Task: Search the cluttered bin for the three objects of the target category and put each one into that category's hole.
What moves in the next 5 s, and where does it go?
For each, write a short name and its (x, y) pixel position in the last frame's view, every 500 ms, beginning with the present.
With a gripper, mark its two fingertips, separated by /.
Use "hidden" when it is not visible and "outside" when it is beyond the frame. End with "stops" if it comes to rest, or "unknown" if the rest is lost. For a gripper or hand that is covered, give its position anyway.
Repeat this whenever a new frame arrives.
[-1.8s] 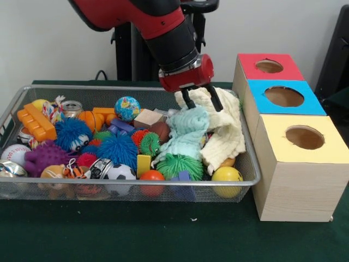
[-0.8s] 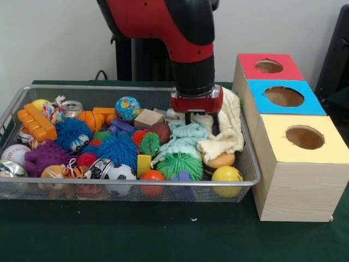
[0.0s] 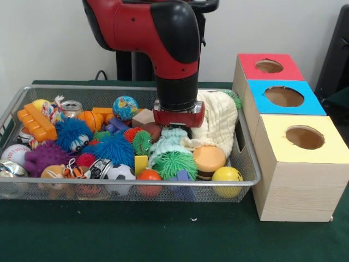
cream cloth: (212, 123) (203, 122) (172, 123) (166, 122) (164, 122) (154, 121) (141, 117) (125, 115) (122, 115) (118, 108) (111, 81)
mint green cloth: (170, 145) (157, 144) (137, 143) (134, 142) (132, 142) (122, 138) (111, 132) (100, 127) (97, 126) (89, 116) (75, 86)
multicoloured patterned cloth: hidden hidden hidden hidden hidden hidden hidden hidden hidden (108, 120) (99, 97)
brown toy football: (150, 134) (138, 131) (112, 125) (107, 124) (105, 123) (91, 119) (74, 111) (53, 119) (47, 127) (46, 131) (48, 131)
blue spiky ball: (115, 151) (108, 150) (97, 144) (94, 144) (93, 144) (84, 142) (78, 143) (76, 145) (75, 146) (76, 146) (79, 144)
globe ball: (125, 108) (118, 105) (107, 99) (105, 99) (105, 99) hidden hidden hidden hidden hidden (89, 100)
wooden cube: (145, 120) (138, 120) hidden hidden hidden hidden hidden hidden hidden (127, 126) (127, 126)
yellow toy cheese wedge: (141, 165) (136, 165) (124, 163) (122, 163) (122, 163) (115, 161) (113, 159) (112, 158) (113, 157) (114, 156) (117, 156)
green spiky ball: (225, 106) (224, 107) (220, 111) (219, 113) (216, 123) (216, 123) (216, 123) (216, 124) (215, 128) stops
green and orange spiky caterpillar toy: (137, 140) (126, 132) (84, 119) (75, 119) (73, 120) (58, 122) (51, 122) (50, 120) (51, 118) (54, 117) (62, 116)
gripper: (182, 149)/(182, 149) (166, 147)/(166, 147) (135, 142)/(135, 142) (132, 141)/(131, 141) (130, 141)/(129, 141) (118, 136)/(118, 136) (106, 128)/(106, 129) (90, 125)/(89, 125) (87, 124)/(86, 124) (83, 119)/(82, 119) (81, 72)/(81, 72)

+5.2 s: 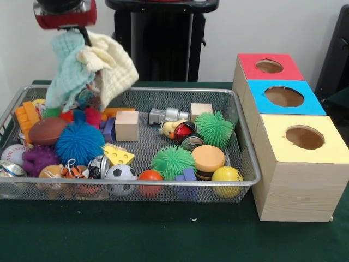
clear plastic bottle with blue label: (89, 97) (137, 101) (152, 117) stops
cream cloth: (109, 65) (101, 32) (91, 40) (76, 95) (72, 133) (71, 137) stops
mint green cloth: (69, 70) (63, 36) (54, 43) (35, 99) (26, 150) (22, 161) stops
multicoloured patterned cloth: (94, 82) (86, 51) (77, 58) (61, 105) (58, 141) (60, 157) stops
globe ball: (89, 100) (93, 101) (98, 102) (104, 105) stops
gripper: (81, 60)/(80, 60) (75, 15)/(75, 15) (68, 13)/(67, 13) (41, 71)/(40, 71) (57, 98)/(32, 97) (76, 94)/(52, 94) (130, 80)/(107, 83) (169, 82)/(149, 86) (163, 94)/(145, 95) (136, 95)/(118, 95) (129, 95)/(110, 94)

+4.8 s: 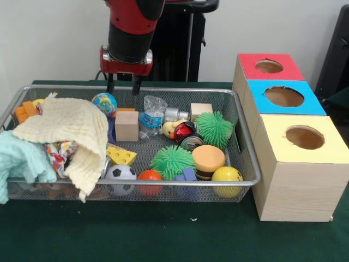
clear plastic bottle with blue label: (152, 117) (152, 117) (152, 117) (152, 117) (152, 117) (152, 117) (152, 117) (148, 118) (146, 120) (148, 126) (149, 128)
gripper: (128, 94)/(110, 93) (131, 95)/(112, 93) (140, 94)/(121, 92) (150, 98)/(133, 96) (161, 104)/(143, 103) (166, 108)/(148, 107) (167, 106)/(150, 105) (153, 107)/(136, 106) (146, 111)/(128, 109) (143, 115)/(124, 112) (150, 114)/(131, 112)

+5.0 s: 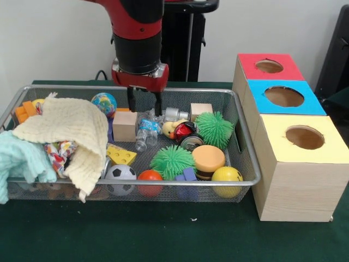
clear plastic bottle with blue label: (149, 128) (149, 128) (149, 128) (149, 128) (148, 128) (147, 130) (145, 132) (147, 133) (149, 133) (154, 133) (158, 131)
wooden cube: (125, 127) (125, 127) (125, 127) (125, 127) (124, 127) (122, 130) (121, 133) (122, 134) stops
gripper: (154, 114)/(136, 111) (164, 112)/(145, 110) (164, 113)/(145, 111) (157, 117)/(140, 115) (154, 119)/(136, 117) (150, 124)/(133, 122) (150, 129)/(132, 127) (150, 130)/(133, 127) (156, 133)/(138, 130) (165, 133)/(148, 131) (172, 135)/(155, 133)

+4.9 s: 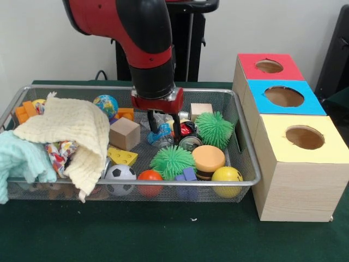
clear plastic bottle with blue label: (159, 131) (153, 132) (147, 132) (142, 132) (140, 120) (135, 94) (141, 88) (161, 101) (188, 119) (230, 128) (253, 111)
gripper: (172, 134)/(154, 132) (165, 136)/(147, 134) (154, 139)/(136, 137) (142, 139)/(134, 138) (144, 129)/(136, 128) (137, 99)/(128, 98) (138, 93)/(130, 93) (158, 106)/(150, 106) (189, 126)/(180, 127) (234, 131)/(224, 134) (258, 112)/(248, 117)

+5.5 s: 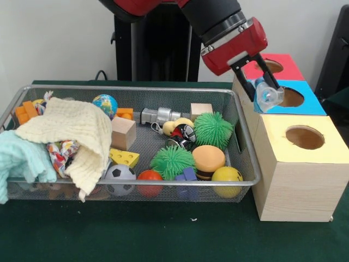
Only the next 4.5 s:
clear plastic bottle with blue label: (266, 96) (278, 93) (296, 92) (312, 91) (315, 89) (317, 88) (320, 85) (320, 84) (314, 83) (301, 85)
gripper: (266, 96)/(257, 101) (281, 90)/(271, 95) (299, 89)/(289, 95) (318, 88)/(309, 94) (323, 86)/(314, 92) (324, 85)/(316, 91) (328, 82)/(320, 88) (329, 79)/(321, 86) (326, 78)/(318, 84) (311, 79)/(303, 86)

